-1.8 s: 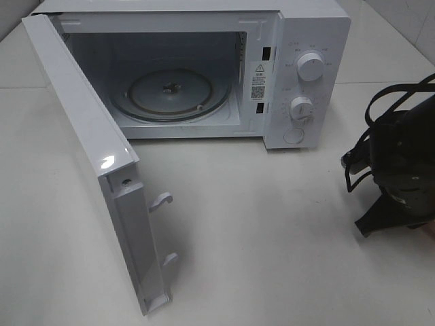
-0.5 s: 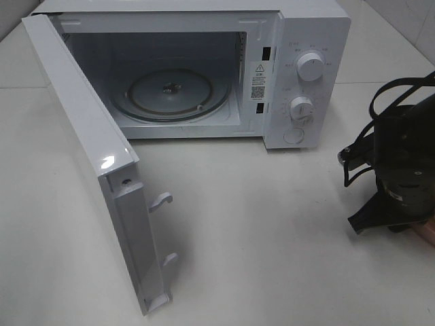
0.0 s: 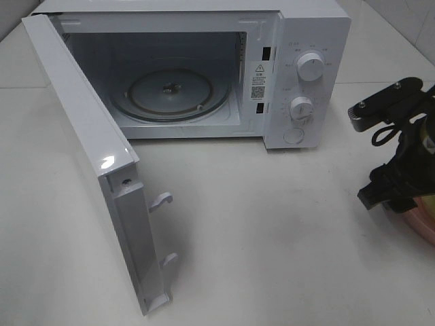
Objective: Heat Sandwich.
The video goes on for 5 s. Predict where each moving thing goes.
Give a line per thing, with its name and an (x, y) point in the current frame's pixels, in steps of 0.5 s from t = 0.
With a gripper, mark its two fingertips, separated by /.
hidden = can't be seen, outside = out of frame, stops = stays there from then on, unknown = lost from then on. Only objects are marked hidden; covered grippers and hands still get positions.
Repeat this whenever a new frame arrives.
right gripper: (400, 209)/(423, 194) (423, 202)/(434, 185) outside outside outside outside outside outside outside outside outside

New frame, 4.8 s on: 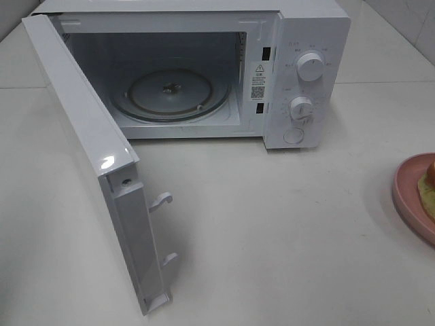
white microwave door: (94, 157) (94, 157) (94, 157) (97, 156) (108, 150) (126, 139) (154, 110) (160, 95) (160, 90) (160, 87) (160, 86)
left gripper: outside outside outside outside outside (102, 129)/(105, 184) (145, 110)/(153, 157) (185, 96)/(199, 138) (219, 73)/(238, 109) (236, 71)/(256, 105) (246, 71)/(267, 103)

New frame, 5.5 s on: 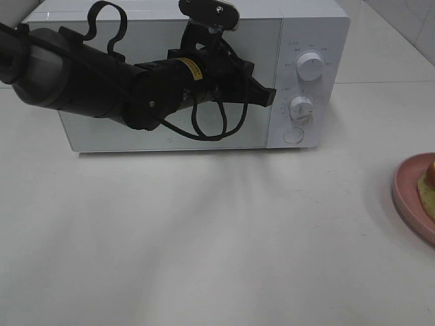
left gripper: (253, 68)/(274, 96) (254, 67)/(276, 95) (251, 79)/(271, 105) (237, 141)/(241, 156) (223, 202)/(211, 206) (94, 155)/(86, 161) outside outside outside outside outside

